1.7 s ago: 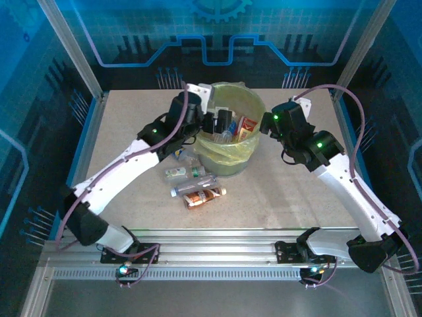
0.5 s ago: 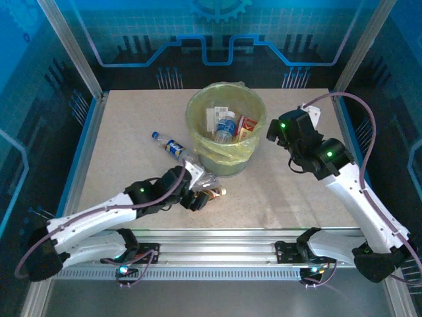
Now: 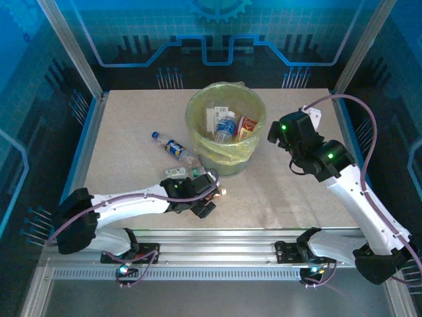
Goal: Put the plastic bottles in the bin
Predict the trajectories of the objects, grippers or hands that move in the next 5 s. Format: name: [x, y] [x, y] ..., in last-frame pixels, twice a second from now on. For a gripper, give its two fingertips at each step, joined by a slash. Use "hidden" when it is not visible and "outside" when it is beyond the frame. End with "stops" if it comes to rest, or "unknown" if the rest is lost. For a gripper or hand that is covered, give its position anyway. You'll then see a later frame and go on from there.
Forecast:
brown label bottle: [203, 196] hidden hidden hidden [221, 192] [220, 168] [220, 110] [225, 91] [228, 98] [229, 101] [229, 103]
robot's left gripper: [192, 188]/[207, 205] [192, 191]/[205, 206] [194, 195]/[206, 209] [197, 199]/[207, 210] [202, 197]/[211, 207] [211, 180]/[219, 192] [208, 103]/[220, 109] [221, 107]/[232, 109] [223, 114]/[236, 115] [217, 120]/[239, 122] [211, 104]/[229, 107]

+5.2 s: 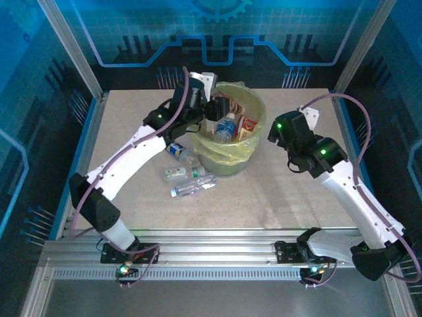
brown label bottle: [229, 104] [231, 104] [231, 108] [229, 113] stops
clear bottle with white cap: [195, 186] [195, 186] [195, 186] [195, 186] [195, 186] [195, 186] [195, 186] [196, 187] [202, 192] [209, 192] [213, 183]
robot's left gripper: [212, 100]/[226, 102] [218, 94]/[227, 95] [217, 102]/[225, 102] [218, 116]/[227, 116] [202, 106]/[220, 109] [173, 154]/[194, 162] [174, 175]/[195, 182] [178, 181]/[199, 189] [185, 191]/[205, 200] [195, 193]/[208, 201] [202, 188]/[212, 196]

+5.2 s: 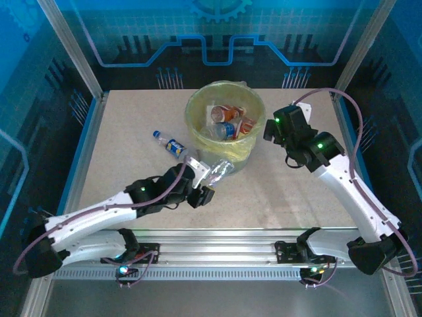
clear bottle with white cap: [213, 177] [228, 137] [234, 123] [238, 113] [237, 115] [235, 118] [233, 119] stops
robot's left gripper: [202, 182]/[212, 190] [214, 145]/[226, 155] [223, 112]/[235, 120] [225, 120]/[236, 129] [221, 116]/[238, 131] [210, 111]/[230, 124] [170, 113]/[196, 117] [156, 131]/[181, 129] [155, 136]/[179, 132] [148, 142]/[171, 134] [149, 149]/[170, 139]
robot's right gripper: [274, 127]/[302, 133] [278, 127]/[307, 134] [280, 127]/[308, 134] [281, 126]/[310, 134] [280, 126]/[308, 134] [274, 123]/[302, 128] [248, 107]/[266, 105] [235, 105]/[243, 103] [233, 105]/[244, 103] [233, 107]/[248, 105] [232, 106]/[255, 102]

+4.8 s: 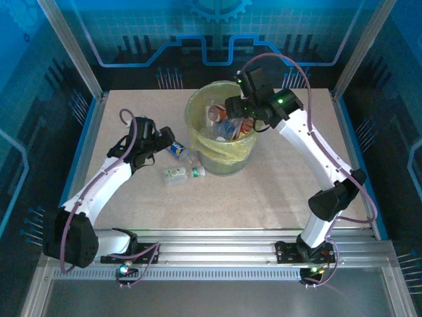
brown label bottle: [223, 114] [223, 114] [223, 114] [223, 114] [223, 114] [223, 114] [223, 114] [223, 114] [223, 114] [223, 110] [225, 103]
blue-capped bottle with blue and yellow label: [177, 149] [177, 149] [177, 149] [177, 149] [177, 149] [175, 143] [163, 121] [160, 94] [192, 86] [205, 99] [206, 108]
robot's left gripper: [147, 145]/[168, 135] [155, 158]/[177, 152] [155, 156]/[177, 150] [155, 144]/[170, 130] [159, 147]/[171, 134] [163, 143]/[170, 133] [151, 115]/[159, 107] [139, 72]/[153, 70] [184, 61]/[199, 66] [204, 79]/[216, 84] [203, 89]/[217, 93]
robot's right gripper: [232, 107]/[251, 104] [237, 110]/[265, 105] [241, 114]/[269, 110] [244, 114]/[272, 110] [246, 113]/[274, 110] [247, 113]/[275, 111] [251, 115]/[280, 114] [254, 119]/[282, 119] [257, 120]/[285, 121] stops

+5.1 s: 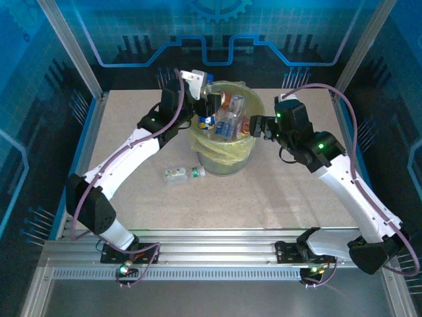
robot's left gripper: [201, 91]/[218, 96] [195, 94]/[219, 99] [185, 75]/[209, 75] [195, 80]/[208, 79] [201, 81]/[211, 81] [194, 86]/[214, 87] [172, 86]/[196, 94] [167, 147]/[186, 161] [164, 167]/[182, 180] stops
robot's right gripper: [257, 120]/[285, 122] [254, 121]/[282, 123] [252, 123]/[280, 124] [252, 123]/[279, 124] [251, 123]/[278, 124] [250, 112]/[278, 112] [251, 113]/[279, 113] [254, 115]/[282, 115] stops

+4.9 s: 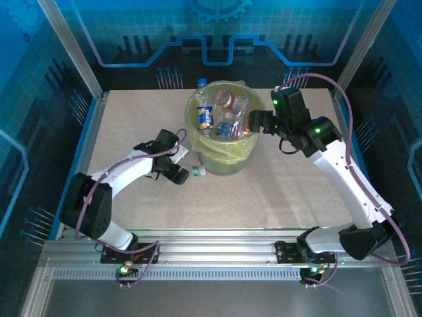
clear bottle with green label: [185, 172] [184, 170] [183, 170] [183, 171] [183, 172] [185, 172] [184, 174] [178, 168] [173, 163] [193, 120] [212, 108]
robot's left gripper: [165, 165]/[182, 177] [161, 172]/[179, 184] [158, 170]/[175, 183] [161, 156]/[174, 175] [168, 162]/[177, 181] [171, 163]/[179, 179] [172, 169]/[176, 179] [164, 166]/[170, 176] [161, 160]/[168, 172] [183, 116]/[191, 129] [203, 103]/[209, 116]
robot's right gripper: [255, 118]/[283, 119] [254, 118]/[282, 118] [253, 118]/[280, 119] [253, 119]/[281, 120] [253, 119]/[280, 119] [251, 120]/[279, 120] [252, 119]/[279, 120] [252, 119]/[280, 119] [253, 118]/[280, 118] [250, 102]/[278, 103] [242, 91]/[268, 91]

